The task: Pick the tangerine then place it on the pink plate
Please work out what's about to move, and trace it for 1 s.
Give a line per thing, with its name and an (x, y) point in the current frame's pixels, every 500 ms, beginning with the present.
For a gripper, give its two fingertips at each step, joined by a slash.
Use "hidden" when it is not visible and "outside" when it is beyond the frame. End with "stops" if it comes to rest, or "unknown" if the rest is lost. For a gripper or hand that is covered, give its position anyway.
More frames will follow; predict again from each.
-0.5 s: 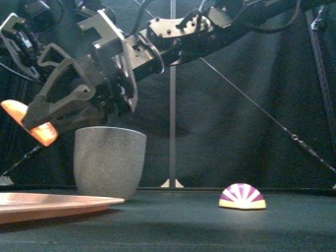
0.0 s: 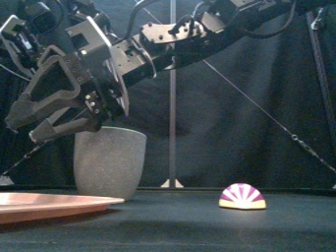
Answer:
right gripper: (8, 126)/(32, 138) (72, 56)/(81, 75) (162, 39)/(161, 55)

